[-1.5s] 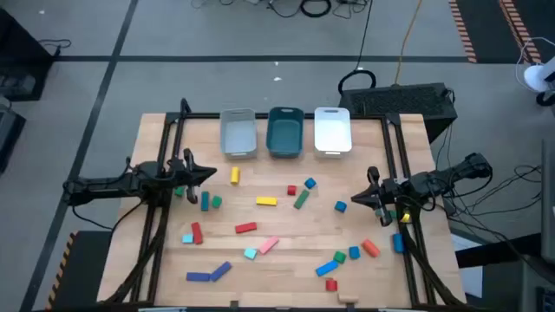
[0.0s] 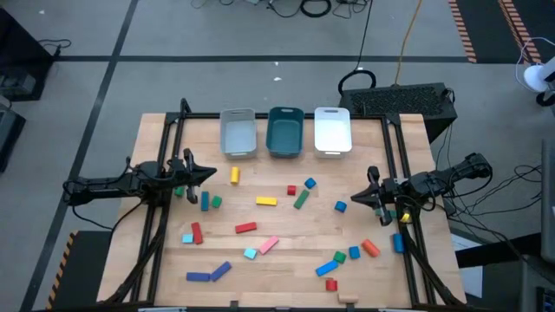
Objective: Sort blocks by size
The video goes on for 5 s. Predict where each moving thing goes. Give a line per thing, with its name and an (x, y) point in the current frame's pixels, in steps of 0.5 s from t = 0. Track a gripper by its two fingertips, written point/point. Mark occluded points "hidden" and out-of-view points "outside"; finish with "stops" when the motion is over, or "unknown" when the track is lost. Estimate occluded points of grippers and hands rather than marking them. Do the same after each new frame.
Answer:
robot's left gripper: (217, 171)/(217, 171) (217, 170)/(217, 171) (217, 169)/(217, 170) (216, 164)/(219, 174) (216, 163)/(219, 175) (200, 172)/(203, 184) (196, 178)/(198, 191) (204, 186)/(208, 198) (189, 180)/(188, 197) (187, 179)/(185, 199) (175, 179)/(176, 199)
robot's right gripper: (351, 199)/(351, 198) (351, 193)/(351, 192) (351, 181)/(351, 177) (346, 180)/(349, 169) (341, 177)/(347, 166) (339, 181)/(344, 169) (337, 184)/(342, 171) (333, 185)/(339, 170) (332, 187)/(339, 172) (332, 190)/(338, 175) (331, 192)/(336, 178)

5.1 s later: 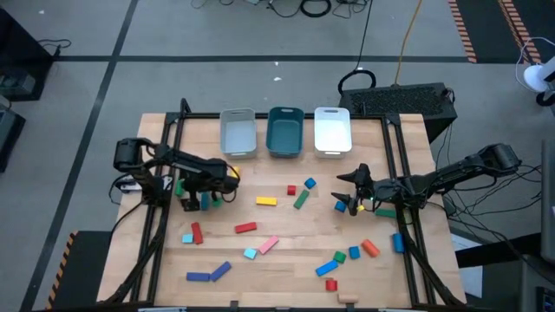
green cylinder block: (179, 188) (179, 188) (179, 188) (180, 189) (183, 191) (185, 194) (186, 195) (186, 197) hidden hidden hidden
robot's left gripper: (178, 180)/(180, 200) (176, 179)/(186, 196) (171, 180)/(181, 197) (176, 186)/(184, 197) (180, 189)/(185, 200) (183, 193)/(187, 204) (184, 192)/(188, 203) (186, 195)/(189, 202) (205, 181)/(209, 187) (226, 146)/(230, 152) (231, 134)/(236, 138)

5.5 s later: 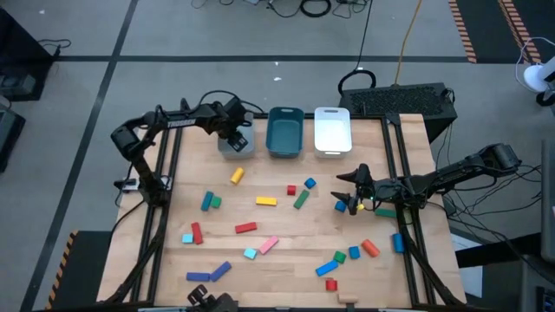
robot's left gripper: (230, 133)/(236, 139) (235, 134)/(241, 142) (239, 165)/(245, 173) (232, 169)/(243, 180) (233, 173)/(244, 183) (234, 176)/(241, 183) (236, 177)/(241, 182) (236, 166)/(241, 171) (231, 134)/(236, 139) (234, 129)/(239, 134) (234, 135)/(239, 142)

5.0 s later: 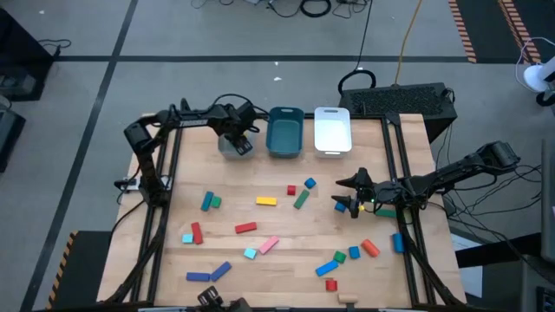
orange cylinder block: (370, 248) (370, 248) (370, 248) (370, 248) (370, 248) hidden hidden hidden (330, 210) (316, 202) (311, 201)
robot's left gripper: (234, 135)/(239, 142) (233, 131)/(240, 141) (246, 130)/(253, 141) (275, 156)/(278, 170) (294, 184)/(294, 199) (304, 193)/(302, 207) (304, 192)/(303, 206) (305, 192)/(306, 206) (309, 191)/(311, 206) (311, 192)/(311, 207) (313, 194)/(312, 207)
robot's right gripper: (331, 196)/(335, 183) (334, 194)/(341, 182) (350, 209)/(358, 198) (356, 229)/(365, 219) (360, 241)/(369, 228) (365, 258)/(373, 244) (367, 256)/(372, 245) (357, 238)/(359, 232) (323, 210)/(325, 204) (311, 206)/(313, 200) (310, 205)/(312, 199)

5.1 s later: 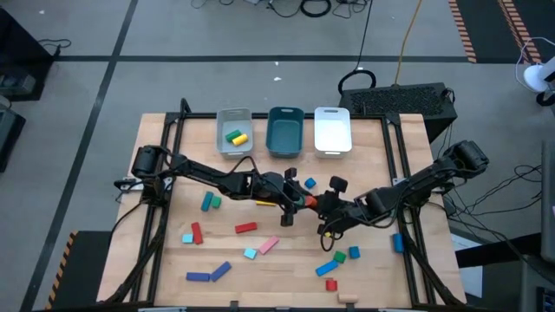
orange cylinder block: (310, 201) (307, 191) (305, 181) (289, 162) hidden hidden hidden hidden hidden hidden hidden
robot's left gripper: (313, 196)/(312, 206) (313, 196)/(312, 204) (307, 181)/(308, 189) (288, 158)/(290, 165) (263, 138)/(267, 145) (246, 124)/(251, 130) (235, 129)/(239, 134) (230, 131)/(235, 136) (231, 130)/(237, 136) (236, 128)/(243, 134) (239, 124)/(246, 132)
robot's right gripper: (310, 205)/(312, 199) (309, 209)/(313, 196) (319, 207)/(325, 192) (331, 202)/(338, 188) (333, 206)/(340, 193) (337, 210)/(344, 196) (339, 210)/(346, 196) (339, 211)/(345, 196) (340, 210)/(345, 196) (340, 197)/(346, 183) (352, 206)/(360, 192)

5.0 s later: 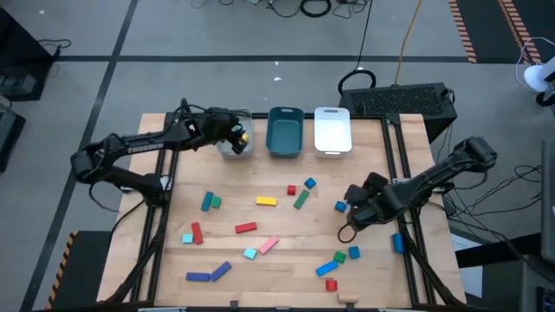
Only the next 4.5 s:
blue cylinder block: (398, 243) (398, 243) hidden hidden hidden hidden hidden hidden (304, 211) (293, 206)
robot's left gripper: (239, 124)/(246, 132) (256, 137)/(261, 147) (262, 141)/(267, 151) (265, 142)/(269, 153) (268, 144)/(272, 155) (267, 145)/(271, 155) (268, 144)/(272, 155) (268, 148)/(272, 159) (277, 178)/(276, 191) (277, 195)/(274, 207)
robot's right gripper: (352, 206)/(360, 192) (375, 225)/(385, 213) (389, 245)/(392, 229) (392, 253)/(392, 230) (396, 253)/(395, 229) (400, 252)/(399, 229) (390, 249)/(391, 234) (358, 246)/(359, 230) (313, 227)/(313, 209) (291, 214)/(287, 200)

